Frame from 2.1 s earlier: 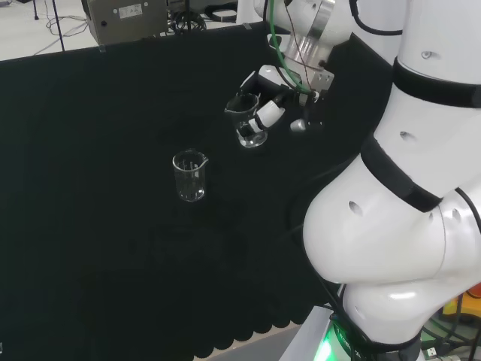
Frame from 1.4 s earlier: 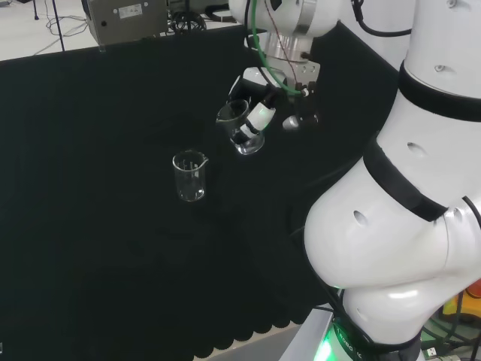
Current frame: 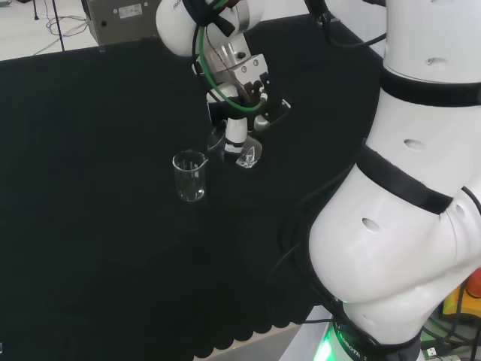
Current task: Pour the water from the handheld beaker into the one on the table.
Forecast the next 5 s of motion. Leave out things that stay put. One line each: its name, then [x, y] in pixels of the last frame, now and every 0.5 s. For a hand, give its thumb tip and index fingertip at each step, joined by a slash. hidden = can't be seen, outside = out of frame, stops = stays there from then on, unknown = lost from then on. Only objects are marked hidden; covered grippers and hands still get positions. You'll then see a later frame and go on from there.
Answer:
clear glass beaker: [234, 144] [228, 144] [223, 145] [220, 145] [220, 144] [219, 145] [218, 145] [217, 145] stops
robot hand: [229, 159]/[221, 135] [222, 158]/[216, 134] [216, 157]/[212, 134] [213, 157]/[211, 134] [212, 157]/[210, 134] [212, 158]/[209, 134] [211, 159]/[209, 135] [211, 159]/[208, 134] stops

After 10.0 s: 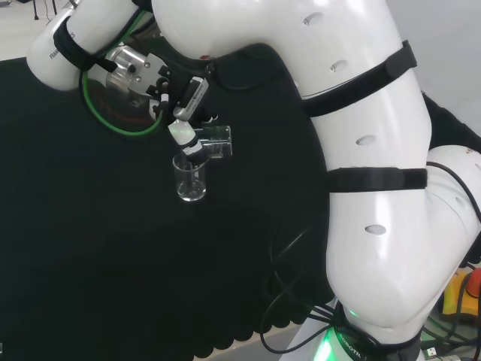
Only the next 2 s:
clear glass beaker: [207, 144] [205, 141] [208, 139] [214, 138] [219, 133]
robot hand: [200, 161]/[198, 135] [199, 159]/[197, 132] [201, 157]/[199, 131] [207, 155]/[205, 130] [214, 150]/[210, 125]

